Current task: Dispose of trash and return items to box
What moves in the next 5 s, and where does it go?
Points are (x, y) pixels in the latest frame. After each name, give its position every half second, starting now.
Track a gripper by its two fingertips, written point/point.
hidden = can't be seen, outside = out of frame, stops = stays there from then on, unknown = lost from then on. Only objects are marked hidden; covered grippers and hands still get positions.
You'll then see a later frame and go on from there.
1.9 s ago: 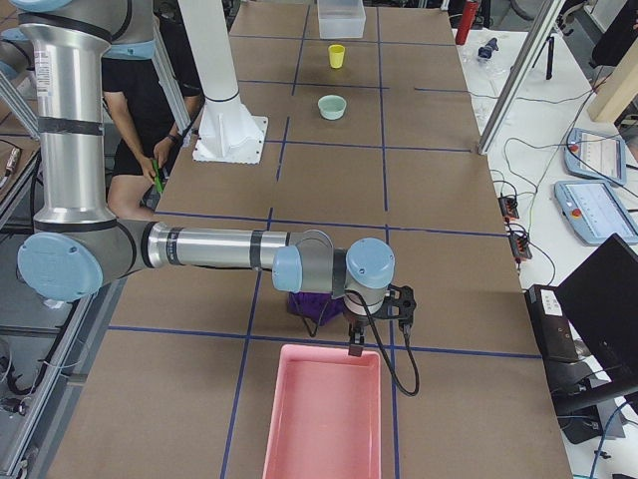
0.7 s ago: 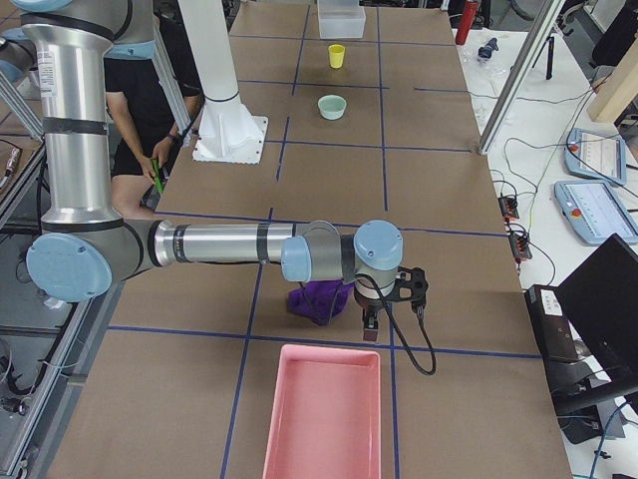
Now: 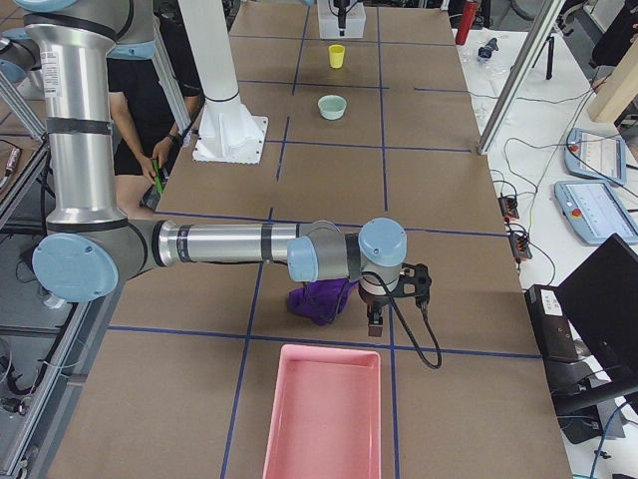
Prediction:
yellow cup: (337, 56) (337, 56) (337, 56) (338, 57) (340, 50) (343, 40) (354, 26) (366, 12) (374, 2) hidden hidden
purple cloth: (322, 297) (322, 297) (322, 297) (322, 297) (322, 297) (322, 297) (322, 297) (322, 297) (323, 297) (325, 295) (333, 279)
robot's left gripper: (342, 34)/(340, 41) (337, 45)/(336, 52) (337, 50)/(336, 57) (337, 56)/(337, 58) (337, 54)/(337, 54) (340, 43)/(339, 43) (360, 18)/(360, 18) (372, 2)/(372, 2) outside outside outside
robot's right gripper: (374, 294)/(374, 329) (375, 292)/(375, 326) (375, 290)/(375, 325) (375, 289)/(375, 324) (375, 280)/(375, 315) (365, 272)/(367, 304) (340, 278)/(345, 307) (322, 282)/(329, 309) (318, 288)/(323, 310) (320, 295)/(321, 298) (326, 279)/(326, 279)

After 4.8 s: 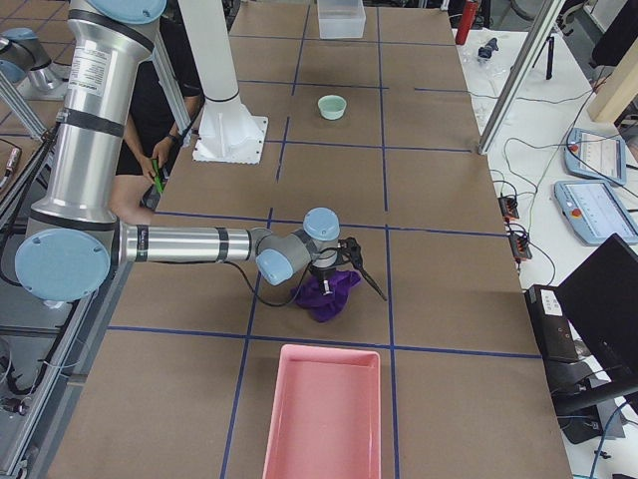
purple cloth: (327, 294) (340, 258) (354, 221) (368, 196) (383, 180) (374, 215) (362, 257) (346, 323) (326, 421) (323, 446) (324, 448)
robot's left gripper: outside outside outside outside (341, 13)/(341, 13) (343, 15)/(341, 18) (359, 6)/(352, 14) outside/(369, 0) outside outside (377, 8)/(375, 15)
robot's right gripper: (322, 288)/(323, 288) (331, 252)/(331, 253) (349, 203)/(349, 204) (376, 162)/(376, 163) (391, 147)/(391, 148) (399, 155)/(399, 155) (387, 202)/(388, 203) (353, 320)/(353, 321) (333, 415)/(334, 416) (331, 387)/(335, 425) (347, 298)/(348, 338)

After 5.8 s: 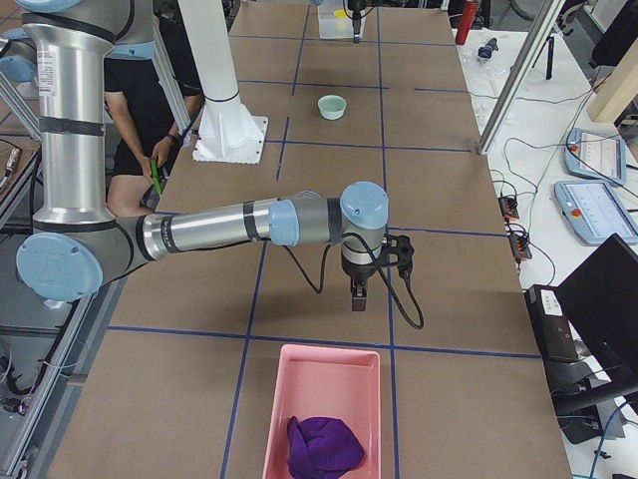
pale green bowl: (332, 107) (332, 107) (332, 107) (332, 107) (333, 107) (338, 100) (352, 78) (366, 57) hidden hidden hidden
robot's left gripper: (355, 39)/(355, 46) (345, 55)/(346, 63) (337, 72)/(338, 81) (332, 93)/(334, 103) (330, 103)/(331, 107) (330, 100)/(331, 100) (348, 76)/(348, 77) (364, 54)/(364, 55) (375, 27)/(375, 27) outside outside
robot's right gripper: (357, 272)/(357, 306) (359, 293)/(360, 328) (357, 298)/(358, 334) (357, 299)/(358, 334) (358, 298)/(359, 333) (359, 297)/(360, 332) (360, 297)/(362, 332) (363, 294)/(365, 329) (359, 296)/(360, 331) stops

